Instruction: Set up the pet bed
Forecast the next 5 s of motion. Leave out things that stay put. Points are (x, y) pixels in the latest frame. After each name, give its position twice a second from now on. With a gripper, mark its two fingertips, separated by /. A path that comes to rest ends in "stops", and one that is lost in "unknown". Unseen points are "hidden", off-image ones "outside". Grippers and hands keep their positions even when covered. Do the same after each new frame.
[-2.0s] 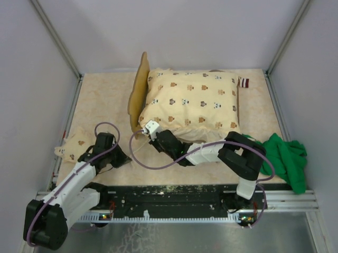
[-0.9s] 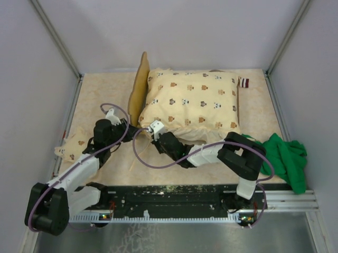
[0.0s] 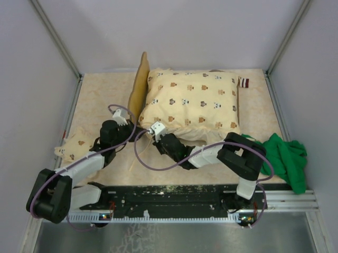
robot's left gripper: (146, 130)/(146, 130) (144, 132)/(144, 132) (144, 132)/(144, 132) (144, 132)/(144, 132) (133, 134)/(137, 129) (133, 140)/(136, 134) (134, 137)/(136, 133) (134, 131)/(134, 131) (134, 128)/(134, 128) (127, 121)/(127, 121) (107, 93)/(107, 93)
robot's right gripper: (156, 140)/(156, 140) (154, 136)/(154, 136) (153, 141)/(153, 141) (146, 136)/(146, 136) (142, 136)/(142, 136) (141, 136)/(141, 136) (140, 136)/(140, 136) (144, 152)/(145, 144) (143, 158)/(140, 150) (141, 154)/(141, 154) (141, 147)/(141, 147)

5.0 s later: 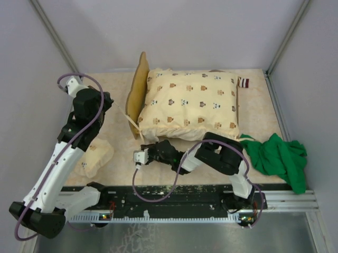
robot's left gripper: (106, 92)/(106, 92) (107, 91)/(107, 91) (104, 104)/(104, 104) (116, 156)/(119, 151) (120, 136)/(127, 132) (130, 137)/(137, 135) (145, 139)/(154, 137) (148, 138)/(149, 137) (139, 135)/(139, 135) (138, 136)/(138, 136) (133, 136)/(138, 136)
robot's right gripper: (141, 146)/(141, 146) (144, 146)/(144, 146) (142, 148)/(142, 148) (138, 155)/(139, 149) (149, 143)/(159, 133) (166, 136)/(177, 133) (165, 135)/(175, 136) (172, 134)/(172, 134) (181, 139)/(181, 139) (181, 142)/(181, 142) (181, 144)/(182, 143)

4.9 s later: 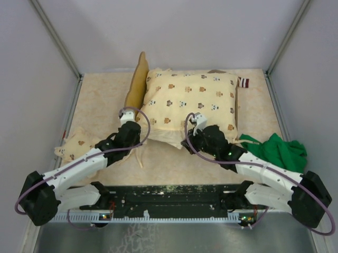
small cream animal-print pillow: (84, 152) (84, 152) (84, 152) (84, 152) (84, 152) (84, 152) (84, 152) (84, 152) (85, 152) (85, 148) (86, 144)
robot's left gripper: (136, 136)/(137, 136) (136, 136)/(145, 136) (135, 139)/(143, 138) (133, 132)/(133, 132) (132, 132)/(132, 132) (121, 137)/(132, 132) (110, 132)/(124, 124) (87, 129)/(97, 115) (78, 147)/(84, 133) (82, 157)/(85, 147) (80, 146)/(80, 146)
robot's right gripper: (182, 142)/(182, 142) (180, 136)/(186, 134) (175, 142)/(183, 141) (208, 121)/(221, 121) (228, 133)/(232, 133) (223, 115)/(234, 117) (209, 120)/(218, 121) (197, 128)/(205, 128) (197, 129)/(205, 129) (195, 129)/(203, 128) (198, 127)/(205, 126)

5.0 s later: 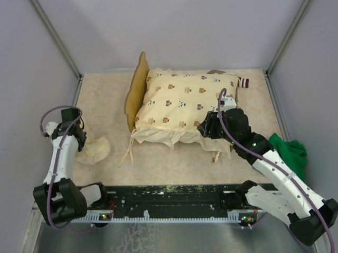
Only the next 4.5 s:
small cream animal-print pillow: (86, 144) (112, 118) (147, 93) (161, 83) (159, 85) (158, 86) stops
robot's left gripper: (80, 144)/(80, 144) (85, 97)/(85, 97) (139, 87)/(139, 87) (160, 85)/(160, 85) (153, 83)/(153, 83) (144, 84)/(160, 76) (155, 71)/(170, 67) (162, 80)/(177, 78) (147, 77)/(163, 77) (128, 107)/(142, 112)
robot's right gripper: (198, 127)/(206, 126) (202, 126)/(209, 125) (202, 126)/(210, 125) (203, 127)/(211, 126) (203, 127)/(211, 126) (202, 126)/(211, 125) (202, 127)/(210, 126) (202, 127)/(211, 126) (204, 125)/(220, 124) (209, 125)/(225, 125)

